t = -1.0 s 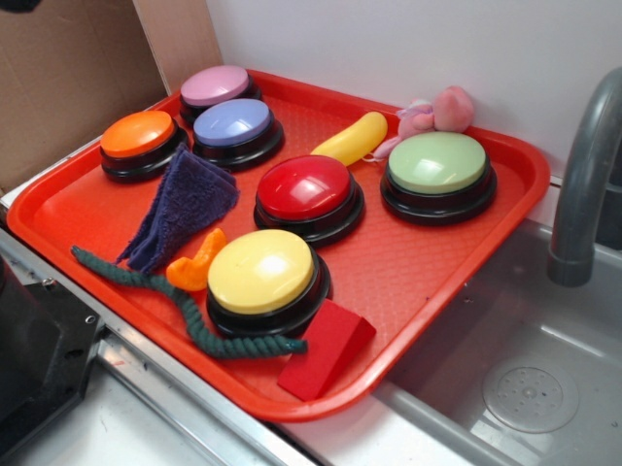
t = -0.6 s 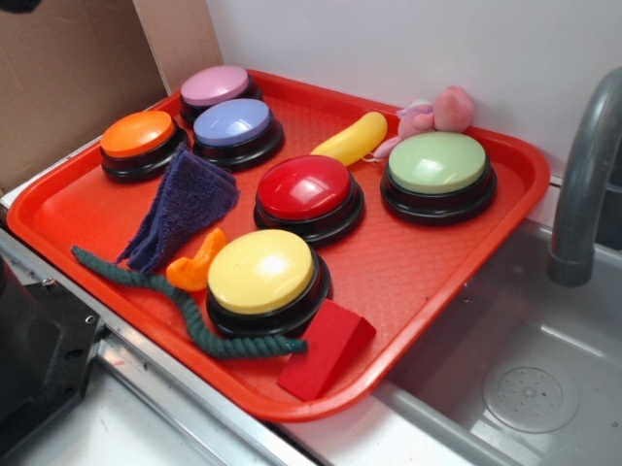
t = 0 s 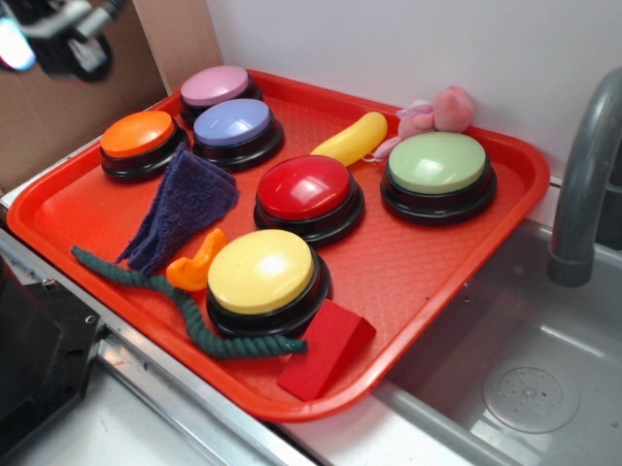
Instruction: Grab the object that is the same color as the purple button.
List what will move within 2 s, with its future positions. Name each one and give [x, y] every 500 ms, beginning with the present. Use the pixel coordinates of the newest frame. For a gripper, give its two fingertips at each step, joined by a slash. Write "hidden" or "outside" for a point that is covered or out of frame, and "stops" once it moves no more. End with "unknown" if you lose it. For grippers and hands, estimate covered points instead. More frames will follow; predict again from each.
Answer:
dark purple cloth: [183, 207] [182, 207] [179, 209] [173, 197] [165, 176]
robot's right gripper: [33, 68]/[95, 74] [127, 166]/[186, 168] [173, 207]/[227, 215] [179, 207]/[212, 210] [174, 197]/[196, 200]

